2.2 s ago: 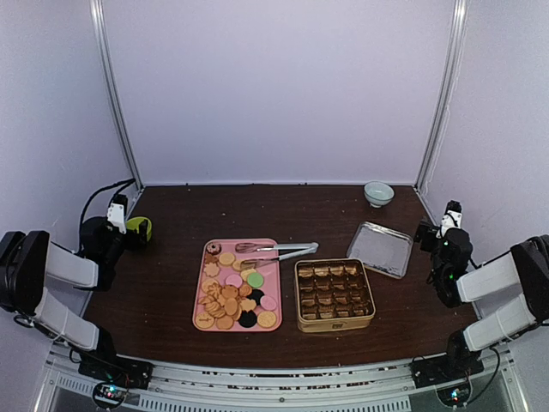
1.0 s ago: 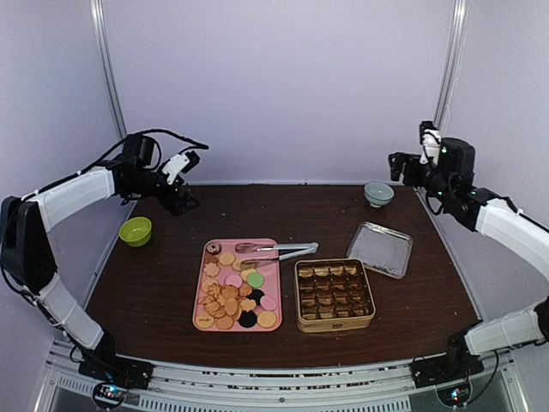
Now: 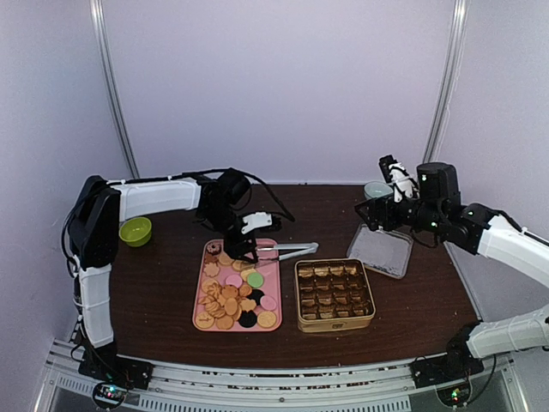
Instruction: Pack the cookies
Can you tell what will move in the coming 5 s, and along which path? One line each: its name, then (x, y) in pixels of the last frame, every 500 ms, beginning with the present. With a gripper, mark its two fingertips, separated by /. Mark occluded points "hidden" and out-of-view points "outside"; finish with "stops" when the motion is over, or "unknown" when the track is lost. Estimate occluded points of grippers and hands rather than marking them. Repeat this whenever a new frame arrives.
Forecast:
white-handled tongs: (276, 252) (278, 252) (281, 253) (284, 223) (286, 191) (289, 177) (291, 175) (289, 173) (290, 180) (289, 186) (292, 200)
robot's left gripper: (255, 247)/(256, 262) (253, 256)/(254, 263) (254, 258)/(254, 259) (256, 252)/(256, 252) (253, 204)/(253, 204) (252, 194)/(252, 194) (254, 197)/(254, 197) (251, 197)/(250, 197) (248, 204)/(247, 204) (246, 209)/(245, 210) (247, 219)/(247, 219)
robot's right gripper: (355, 208)/(381, 200) (360, 212)/(384, 204) (362, 212)/(385, 205) (360, 209)/(384, 200) (347, 199)/(370, 190) (331, 168)/(342, 171) (314, 158)/(316, 162) (303, 162)/(302, 165) (306, 162)/(303, 164) (307, 171)/(304, 173) (311, 187)/(309, 188)

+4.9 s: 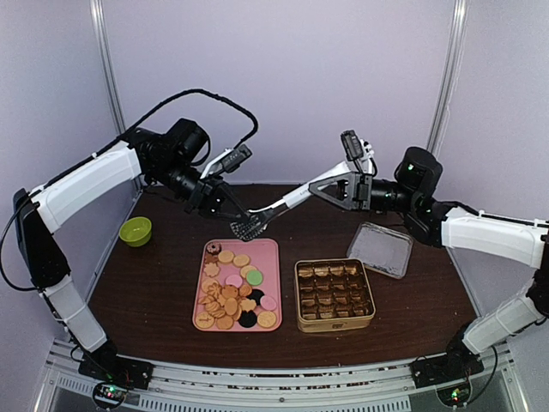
white-handled tongs: (292, 199) (296, 208) (274, 221) (259, 229) (250, 236) (241, 244) (250, 259) (264, 273) (255, 275) stops
robot's left gripper: (247, 219)/(247, 219) (234, 208)/(234, 224) (180, 221)/(193, 238) (163, 233)/(177, 250) (160, 238)/(175, 255) (156, 238)/(171, 255) stops
robot's right gripper: (311, 187)/(309, 188) (309, 197)/(311, 196) (274, 215)/(281, 211) (258, 222)/(267, 217) (249, 222)/(258, 217) (238, 241)/(247, 234) (243, 260)/(253, 251) (260, 271)/(271, 260) (252, 273)/(262, 263) (246, 277)/(256, 267) (250, 275)/(257, 267)

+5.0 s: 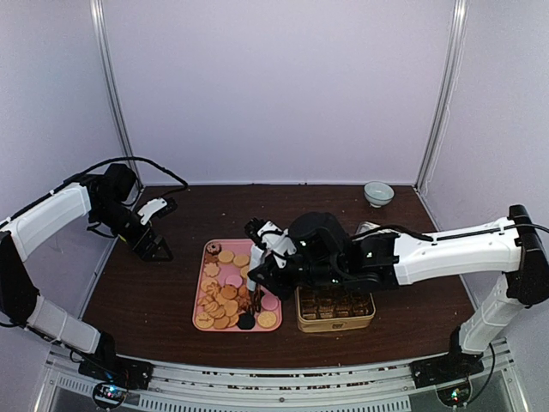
white-handled tongs: (254, 278) (255, 272) (246, 278) (244, 280) (241, 281) (242, 278) (247, 268) (273, 245) (313, 222) (317, 230) (317, 235)
flower-shaped tan cookie: (246, 306) (246, 306) (245, 306) (245, 306) (245, 306) (247, 302) (248, 295) (266, 277) (300, 257) (305, 267) (305, 272)
robot's right gripper: (250, 275)/(257, 267) (253, 266)/(260, 259) (243, 276)/(249, 268) (239, 280)/(247, 269) (235, 282)/(244, 270) (239, 275)/(246, 266) (242, 266)/(249, 257) (257, 243)/(264, 236) (313, 215)/(320, 210) (318, 220)/(324, 216) (318, 225)/(324, 220)

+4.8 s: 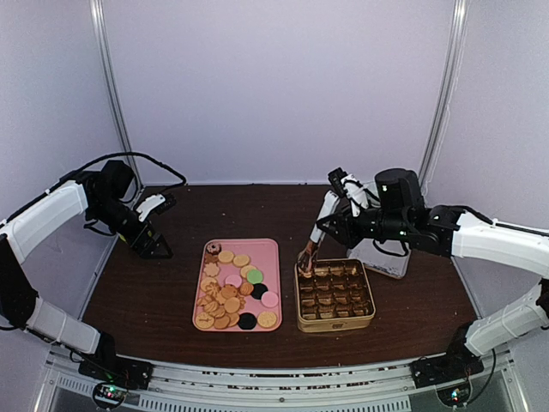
white-handled tongs: (317, 233) (313, 238) (295, 247) (276, 255) (252, 256) (245, 257) (244, 259) (245, 239) (239, 244) (232, 245) (230, 246)
robot's right gripper: (318, 224)/(325, 219) (317, 227)/(326, 220) (312, 223)/(320, 215) (273, 250)/(281, 241) (244, 247)/(253, 238) (242, 250)/(251, 241) (240, 252)/(247, 245) (244, 232)/(251, 226) (238, 240)/(245, 235) (227, 236)/(237, 228) (225, 243)/(234, 236)

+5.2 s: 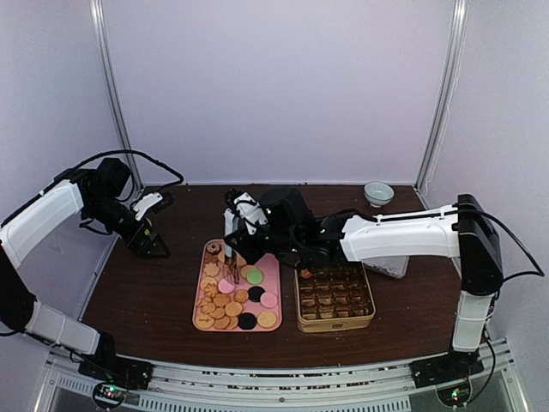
white-handled tongs: (230, 246) (230, 245) (227, 246) (226, 251) (231, 266) (234, 273) (235, 272) (236, 271) stops
robot's right gripper: (226, 241)/(233, 236) (225, 237)/(231, 232) (224, 234)/(230, 230) (216, 249)/(225, 242) (227, 267)/(236, 257) (227, 268)/(236, 258) (230, 265)/(238, 258) (231, 265)/(241, 256) (229, 268)/(238, 260) (231, 276)/(240, 267) (234, 267)/(242, 259)

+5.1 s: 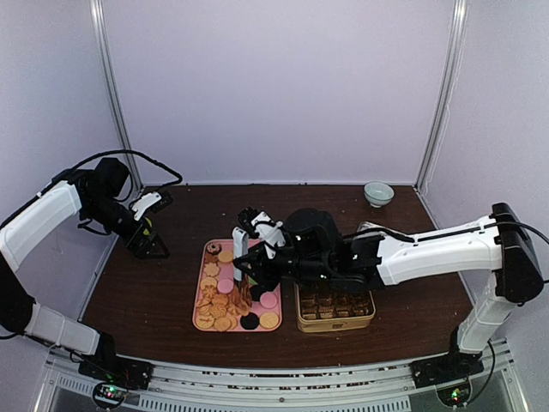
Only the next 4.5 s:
white-handled tongs: (240, 270) (241, 260) (239, 270) (239, 275) (242, 271) (272, 227) (294, 228) (317, 231) (322, 232) (324, 227)
round tan cookie: (240, 309) (244, 303) (247, 305) (248, 303) (249, 300) (268, 263) (293, 263) (318, 265) (324, 266) (324, 267)
robot's right gripper: (235, 263)/(243, 256) (237, 253)/(244, 247) (231, 272)/(241, 261) (234, 271)/(243, 261) (236, 264)/(242, 258) (264, 221)/(271, 216) (318, 221)/(323, 217) (320, 223)/(326, 218) (318, 223)/(324, 217) (320, 219)/(327, 213)

